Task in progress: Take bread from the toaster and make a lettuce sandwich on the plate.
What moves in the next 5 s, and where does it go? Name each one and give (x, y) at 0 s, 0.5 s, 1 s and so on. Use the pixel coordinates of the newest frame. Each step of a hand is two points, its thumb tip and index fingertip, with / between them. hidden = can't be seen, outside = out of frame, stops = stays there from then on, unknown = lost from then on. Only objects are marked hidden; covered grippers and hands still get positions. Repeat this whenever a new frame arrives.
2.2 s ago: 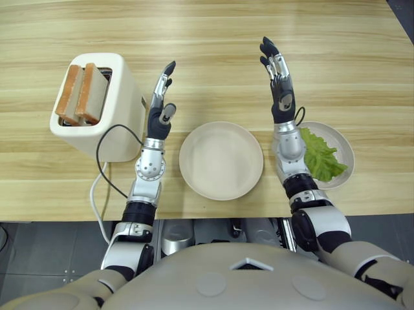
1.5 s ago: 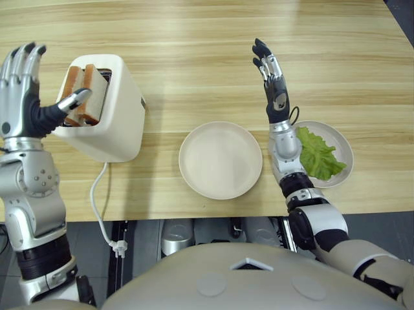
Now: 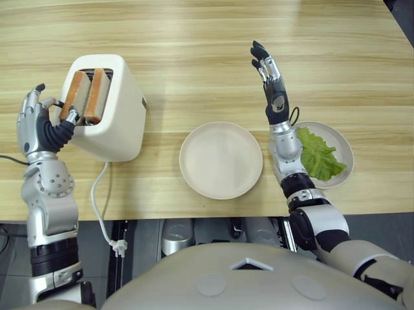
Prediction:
bread slice: (80, 103) (80, 103) (72, 92) (59, 74) (121, 78) (215, 107) (229, 152) (228, 159) stops
left robot hand: (75, 110)/(63, 105) (77, 111)/(64, 105) (66, 95)/(51, 89) (46, 67)/(27, 62) (102, 62)/(88, 54) (194, 86)/(188, 74) (217, 136)/(212, 128) (219, 145)/(212, 128) (223, 142)/(209, 112) (219, 136)/(203, 103) (215, 130)/(196, 95)
right robot hand: (279, 101)/(254, 41) (278, 99)/(254, 41) (276, 99)/(253, 42) (274, 98)/(251, 43) (296, 99)/(286, 39) (331, 100)/(340, 36) (340, 102)/(357, 50) (326, 126)/(338, 79) (315, 155)/(321, 119) (320, 153)/(323, 127) (325, 151)/(325, 134)

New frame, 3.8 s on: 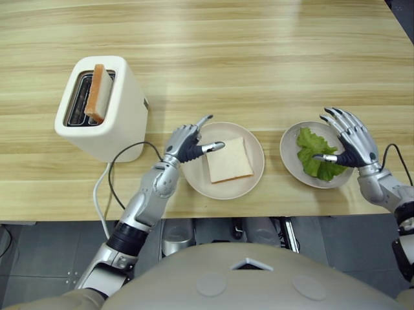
green lettuce leaf: (320, 156) (319, 153) (317, 151) (307, 145) (265, 138) (231, 165) (227, 161) (224, 157) stops
left robot hand: (224, 144)/(212, 116) (221, 138)/(205, 107) (217, 132)/(199, 98) (210, 124)/(189, 86) (193, 107)/(166, 61) (170, 95)/(137, 44) (169, 96)/(136, 46) (167, 97)/(134, 47) (116, 73)/(46, 13) (114, 98)/(72, 67) (111, 100)/(81, 82)
right robot hand: (313, 156)/(320, 116) (318, 154)/(322, 124) (323, 152)/(324, 131) (318, 146)/(316, 133) (273, 134)/(268, 122) (233, 153)/(230, 142) (235, 152)/(226, 128) (236, 151)/(222, 114) (252, 126)/(241, 73) (256, 125)/(248, 72) (255, 127)/(248, 74)

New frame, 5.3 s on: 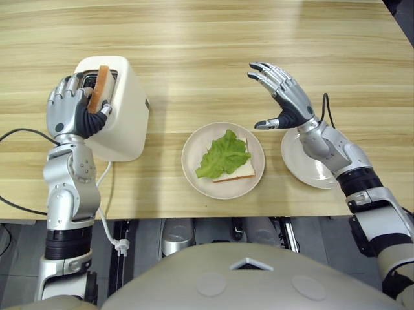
bread slice: (104, 98) (78, 40) (172, 112) (227, 157) (229, 156) (230, 155) (230, 155) (230, 155) (230, 153) (228, 152) (231, 150)
left robot hand: (107, 103)/(91, 91) (70, 36)/(47, 21) (165, 104)/(153, 91) (219, 146)/(214, 136) (225, 145)/(220, 128) (225, 133)/(215, 105) (211, 118)/(202, 84) (197, 122)/(206, 92) (200, 214)/(209, 209) (202, 218)/(209, 214) (204, 207)/(209, 202)
right robot hand: (254, 127)/(248, 74) (257, 123)/(253, 71) (272, 112)/(273, 58) (280, 106)/(283, 51) (273, 113)/(273, 60) (265, 134)/(255, 83) (266, 149)/(246, 101) (285, 127)/(265, 77) (273, 210)/(263, 211) (266, 226)/(257, 223) (259, 216)/(250, 212)

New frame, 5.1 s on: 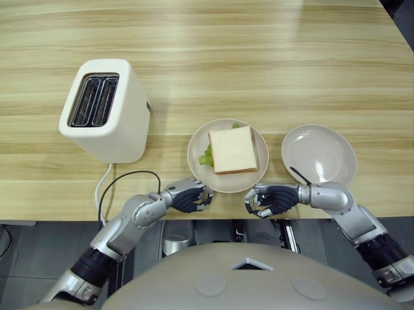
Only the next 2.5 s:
bread slice: (234, 153) (232, 149) (232, 123) (230, 104) (233, 96) (238, 96)
bread slice: (233, 150) (231, 145) (232, 120) (230, 99) (234, 91) (238, 92)
green lettuce leaf: (226, 148) (225, 143) (227, 118) (226, 99) (230, 91) (234, 91)
round beige plate: (228, 156) (227, 151) (228, 124) (226, 104) (230, 94) (235, 94)
left robot hand: (204, 207)/(209, 202) (203, 201)/(208, 196) (199, 163)/(202, 159) (203, 141)/(205, 137) (193, 123)/(197, 110) (173, 102)/(184, 56)
right robot hand: (258, 215)/(249, 211) (259, 200)/(252, 196) (251, 168)/(246, 164) (246, 144)/(242, 140) (240, 124)/(236, 118) (249, 84)/(245, 63)

